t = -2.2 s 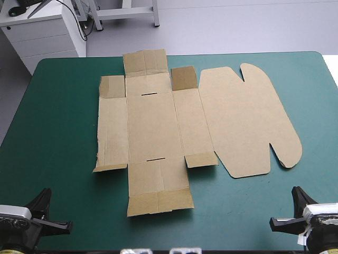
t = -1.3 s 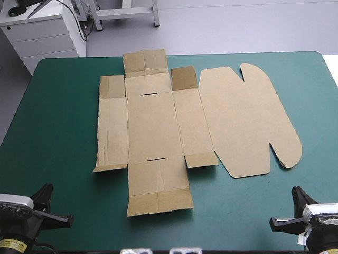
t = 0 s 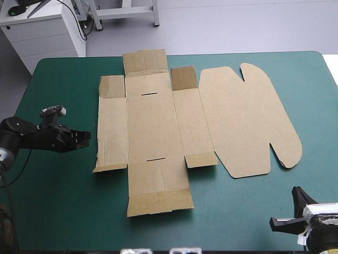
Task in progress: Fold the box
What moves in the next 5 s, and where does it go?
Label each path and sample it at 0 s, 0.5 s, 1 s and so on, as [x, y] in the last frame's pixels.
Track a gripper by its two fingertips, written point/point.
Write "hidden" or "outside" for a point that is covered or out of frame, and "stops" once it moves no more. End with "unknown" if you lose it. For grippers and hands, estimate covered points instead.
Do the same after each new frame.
brown cardboard box: [192, 129] [192, 129] [192, 129] [192, 129] [193, 129] [189, 131] [185, 134] [182, 147] [179, 160] [181, 167] [185, 171]
left gripper: [88, 143]/[91, 135] [88, 136]/[87, 125] [91, 138]/[99, 127] [96, 143]/[112, 133] [106, 143]/[123, 135] [108, 142]/[120, 137] [109, 141]/[113, 141] [126, 112]/[128, 109] [144, 82]/[145, 77] [154, 81]/[155, 75] [159, 99]/[160, 93]

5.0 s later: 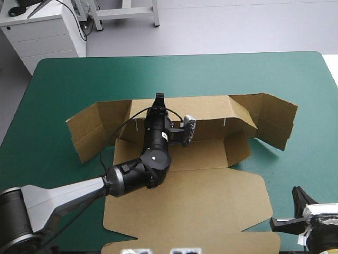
brown cardboard box: [185, 171] [190, 176] [189, 176] [189, 176] [188, 174] [188, 174] [188, 174] [186, 174] [181, 175] [176, 174] [173, 174]
left gripper: [160, 99]/[160, 94] [166, 119]/[166, 114] [163, 118]/[164, 113] [163, 117]/[164, 112] [158, 112]/[159, 106] [158, 112]/[159, 106] [159, 112]/[159, 106] [160, 112]/[161, 107] [161, 112]/[162, 107] [158, 111]/[159, 106] [157, 111]/[157, 105]
right gripper: [296, 187]/[271, 223] [296, 187]/[271, 223] [296, 187]/[271, 223] [296, 181]/[272, 216] [294, 146]/[275, 172] [274, 123]/[259, 134] [254, 101]/[244, 95] [253, 113]/[244, 105] [255, 124]/[247, 118] [252, 125]/[245, 119] [249, 139]/[243, 135]

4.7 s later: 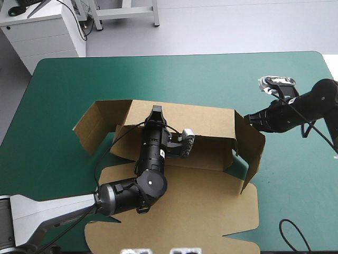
brown cardboard box: [174, 174] [172, 174] [170, 174] [170, 174] [169, 174] [169, 174] [167, 173] [164, 172] [166, 170] [173, 169] [181, 169]
left gripper: [157, 111]/[157, 105] [157, 111]/[157, 105] [157, 111]/[157, 106] [157, 111]/[157, 105] [157, 111]/[158, 105] [157, 111]/[158, 106] [158, 111]/[159, 106] [158, 110]/[158, 104] [162, 122]/[163, 103] [144, 118]/[148, 112] [121, 110]/[127, 123]
right gripper: [251, 124]/[244, 119] [248, 147]/[242, 144] [239, 164]/[235, 156] [238, 168]/[229, 159] [234, 164]/[223, 157] [229, 158]/[216, 153] [230, 149]/[219, 147] [231, 146]/[220, 144] [223, 133]/[214, 131] [226, 126]/[217, 125] [232, 121]/[223, 121]

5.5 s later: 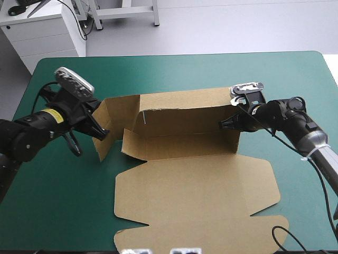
brown cardboard box: [189, 169] [189, 168] [190, 167] [192, 167] [192, 167] [191, 167] [191, 167] [193, 168] [200, 159] [208, 137] [202, 131]
left gripper: [99, 102]/[107, 134] [80, 112]/[88, 131] [60, 123]/[70, 127] [62, 122]/[71, 126] [61, 122]/[71, 126] [61, 122]/[71, 126] [61, 122]/[71, 126] [61, 122]/[71, 126] [58, 120]/[69, 124] [58, 121]/[69, 121] [75, 128]/[82, 124]
right gripper: [238, 117]/[228, 117] [244, 118]/[234, 119] [250, 120]/[241, 121] [242, 115]/[234, 116] [239, 110]/[225, 112] [237, 107]/[218, 109] [239, 114]/[217, 116] [240, 122]/[224, 124] [249, 113]/[240, 114] [271, 96]/[261, 95] [275, 91]/[264, 87]

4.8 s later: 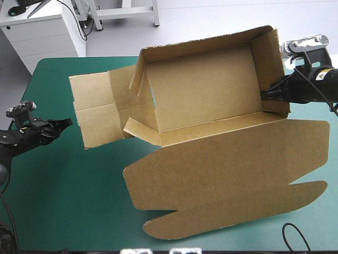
brown cardboard box: [209, 129] [192, 134] [212, 146] [209, 151] [204, 151] [199, 151] [199, 152] [200, 153] [196, 152] [189, 150] [182, 148]
left gripper: [63, 126]/[72, 122] [91, 132]/[94, 127] [126, 126]/[128, 121] [132, 117]/[133, 114] [131, 114]/[132, 111] [131, 111]/[132, 108] [133, 113]/[134, 109] [137, 118]/[137, 113] [133, 118]/[136, 114] [126, 117]/[133, 113] [119, 116]/[129, 113]
right gripper: [281, 91]/[270, 87] [266, 90]/[255, 87] [264, 96]/[254, 96] [248, 96]/[239, 96] [245, 97]/[236, 97] [242, 98]/[232, 98] [241, 99]/[232, 99] [241, 100]/[232, 101] [236, 99]/[227, 99] [228, 96]/[219, 97] [220, 94]/[211, 94]

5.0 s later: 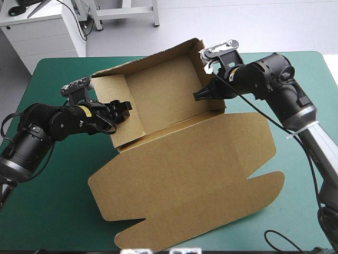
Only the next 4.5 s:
brown cardboard box: [182, 148] [183, 149] [185, 153] [187, 160] [184, 167] [183, 167] [183, 167] [183, 167] [180, 167] [180, 167]
left gripper: [119, 115]/[129, 113] [112, 119]/[122, 116] [113, 120]/[122, 118] [122, 121]/[130, 119] [123, 125]/[131, 124] [124, 125]/[131, 125] [124, 125]/[132, 125] [125, 126]/[133, 125] [112, 116]/[138, 118] [105, 83]/[130, 86]
right gripper: [220, 94]/[211, 94] [222, 96]/[212, 96] [225, 100]/[216, 101] [228, 108]/[220, 110] [224, 115]/[216, 118] [222, 116]/[215, 119] [222, 117]/[214, 119] [222, 117]/[214, 121] [224, 119]/[206, 124] [224, 90]/[203, 94]

